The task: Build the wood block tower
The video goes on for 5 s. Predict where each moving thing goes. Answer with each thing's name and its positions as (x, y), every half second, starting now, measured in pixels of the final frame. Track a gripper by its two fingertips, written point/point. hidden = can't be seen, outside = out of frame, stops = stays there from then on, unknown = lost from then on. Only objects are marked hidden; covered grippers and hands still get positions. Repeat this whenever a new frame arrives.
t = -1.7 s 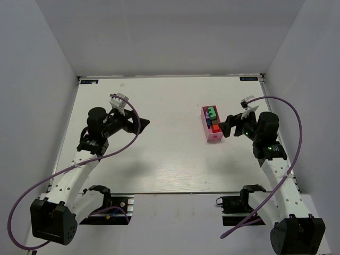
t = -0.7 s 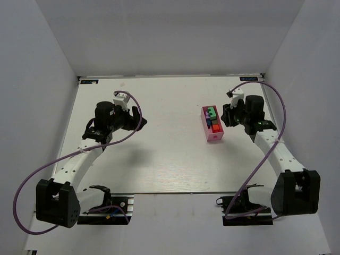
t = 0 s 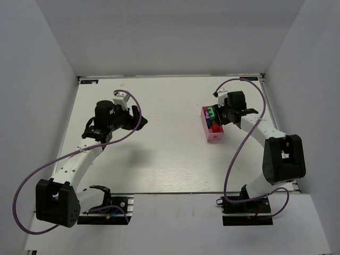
pink box: (212, 124) (212, 124) (212, 124) (213, 124) (215, 120) (217, 117) (219, 117) (219, 117) (219, 117) (219, 119) (219, 121)
robot's right gripper: (216, 121)/(222, 118) (216, 120)/(221, 118) (217, 120)/(219, 119) (218, 119)/(218, 119) (222, 111)/(222, 111) (222, 110)/(222, 110) (222, 109)/(222, 109) (221, 109)/(221, 109) (219, 112)/(219, 112) (219, 114)/(219, 114) (216, 120)/(220, 114)

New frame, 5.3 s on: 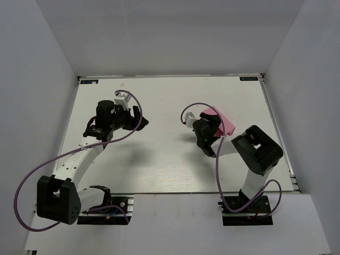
robot's right gripper: (214, 124)/(219, 115) (200, 123)/(210, 112) (206, 123)/(219, 113) (211, 127)/(224, 119) (214, 126)/(227, 118) (217, 127)/(230, 119) (218, 127)/(229, 121) (217, 127)/(228, 121) (215, 126)/(226, 119) (214, 120)/(214, 120) (212, 121)/(212, 121)

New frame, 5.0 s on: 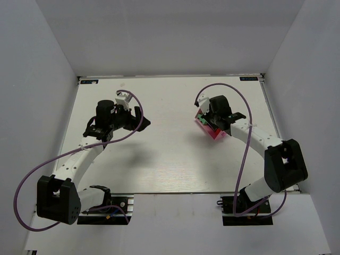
pink box: (212, 123) (212, 124) (212, 124) (212, 124) (212, 124) (212, 124) (211, 124) (211, 123) (210, 122) (208, 121) (205, 119)
red cube: (217, 131) hidden hidden hidden hidden hidden hidden hidden hidden hidden (196, 137)
robot's right gripper: (212, 121)/(212, 121) (206, 130)/(211, 125) (203, 132)/(214, 120) (210, 127)/(221, 116) (211, 127)/(223, 118) (210, 129)/(219, 121) (210, 129)/(219, 121) (209, 128)/(219, 120) (208, 127)/(218, 118) (207, 124)/(216, 114) (204, 125)/(213, 114)

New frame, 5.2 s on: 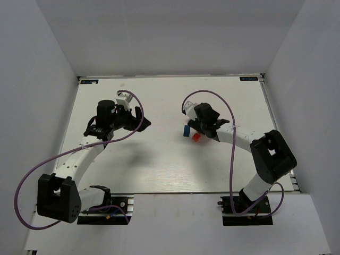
pink box: (204, 118) (206, 115) (208, 113) (213, 110) (231, 109) (236, 110) (234, 113) (236, 113) (237, 112) (239, 113) (243, 114)
red cube: (196, 137) (194, 139) (192, 140) stops
robot's right gripper: (204, 124)/(212, 113) (205, 119)/(213, 108) (205, 119)/(214, 109) (208, 117)/(218, 107) (226, 112)/(239, 107) (236, 112)/(247, 113) (234, 114)/(242, 117) (236, 113)/(244, 116) (237, 113)/(247, 116) (238, 114)/(248, 118) (242, 113)/(254, 116)

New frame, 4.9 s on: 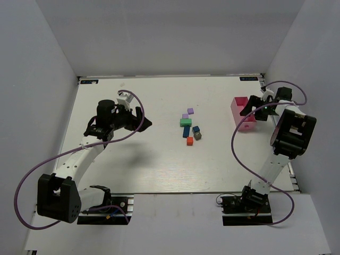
green notched block: (185, 123) (185, 123) (185, 123) (185, 123) (185, 123) (185, 123) hidden hidden (177, 129) (172, 127) (169, 127)
robot's left gripper: (140, 119)/(151, 123) (140, 119)/(152, 123) (151, 119)/(160, 122) (168, 122)/(175, 128) (177, 117)/(183, 125) (178, 119)/(184, 128) (181, 121)/(185, 127) (180, 124)/(183, 129) (172, 128)/(174, 133) (166, 126)/(168, 131) (165, 125)/(167, 130)
robot's right gripper: (240, 114)/(251, 118) (251, 106)/(266, 106) (243, 104)/(243, 104) (214, 127)/(216, 122) stops

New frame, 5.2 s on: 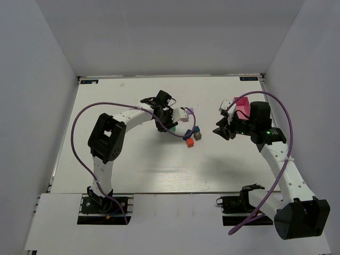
robot's left gripper: (165, 126)/(167, 131) (165, 127)/(166, 132) (165, 127)/(166, 133) (164, 123)/(166, 135) (162, 111)/(168, 126) (150, 110)/(164, 121) (136, 118)/(152, 126) stops
robot's right gripper: (213, 130)/(216, 124) (213, 131)/(216, 124) (212, 131)/(216, 124) (212, 131)/(216, 124) (212, 132)/(216, 123) (202, 138)/(206, 130) (192, 140)/(198, 133) (186, 142)/(193, 135) (187, 144)/(194, 137) (187, 146)/(194, 140) (186, 145)/(192, 140)

